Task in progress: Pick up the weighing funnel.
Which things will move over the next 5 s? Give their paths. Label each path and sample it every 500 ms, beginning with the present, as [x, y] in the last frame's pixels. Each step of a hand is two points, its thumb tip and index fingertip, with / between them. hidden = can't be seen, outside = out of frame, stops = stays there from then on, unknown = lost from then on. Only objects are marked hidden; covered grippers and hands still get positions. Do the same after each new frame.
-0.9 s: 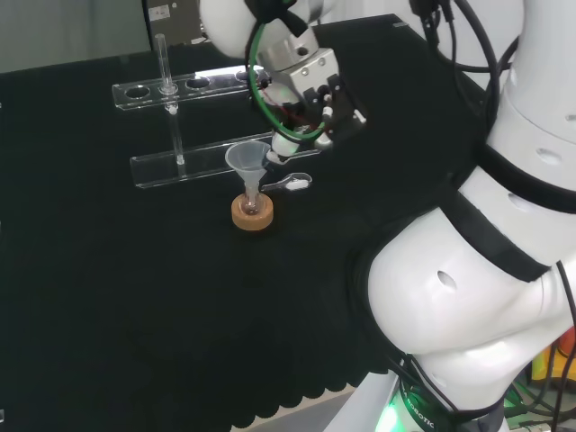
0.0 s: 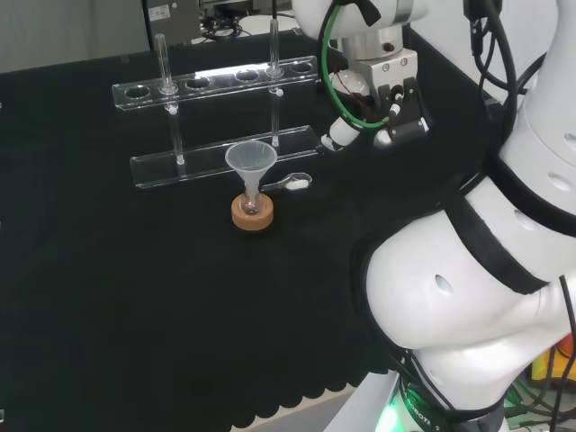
robot hand: [321, 149]/[329, 112] [323, 160]/[325, 121] [324, 171]/[320, 131] [317, 175]/[312, 137] [309, 179]/[304, 142] [304, 183]/[298, 148] [300, 187]/[294, 152] [296, 190]/[288, 157] [294, 192]/[288, 161] [294, 193]/[291, 163] [294, 193]/[294, 165]

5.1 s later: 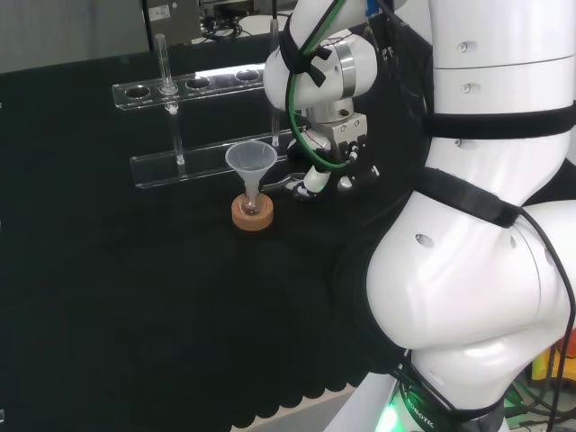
glass weighing funnel with white powder: [290, 183] [290, 183] [290, 183] [290, 182] [289, 182] [289, 182] [299, 168] [307, 155] [322, 136] [335, 124] [326, 112]
robot hand: [294, 193]/[294, 166] [293, 195]/[295, 170] [293, 195]/[296, 172] [293, 195]/[296, 173] [293, 194]/[296, 173] [292, 193]/[296, 173] [304, 180]/[306, 160] [313, 167]/[315, 147] [328, 149]/[330, 128] [342, 138]/[342, 115] [333, 126]/[335, 104]

